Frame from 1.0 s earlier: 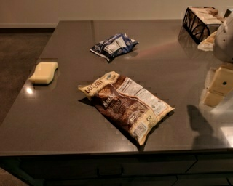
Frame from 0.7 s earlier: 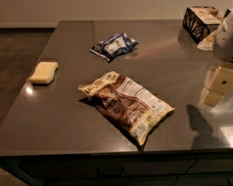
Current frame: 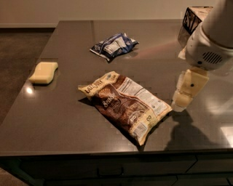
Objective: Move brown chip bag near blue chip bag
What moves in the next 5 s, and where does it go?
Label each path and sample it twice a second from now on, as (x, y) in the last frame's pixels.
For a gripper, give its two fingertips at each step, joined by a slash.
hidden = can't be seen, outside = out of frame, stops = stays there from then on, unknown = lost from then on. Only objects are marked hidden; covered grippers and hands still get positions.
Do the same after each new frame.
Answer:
brown chip bag: (126, 105) (126, 105) (126, 105) (126, 105) (126, 105) (126, 99) (128, 88) (136, 70) (141, 54) (140, 52) (141, 56)
robot gripper: (177, 110)/(176, 97) (153, 113)/(154, 101) (141, 119)/(143, 106) (133, 124)/(136, 110) (128, 126)/(132, 112) (130, 117)/(132, 109) (135, 103)/(136, 100) (144, 82)/(145, 79) (148, 65)/(149, 62) (147, 61)/(148, 58) (147, 62)/(149, 56)

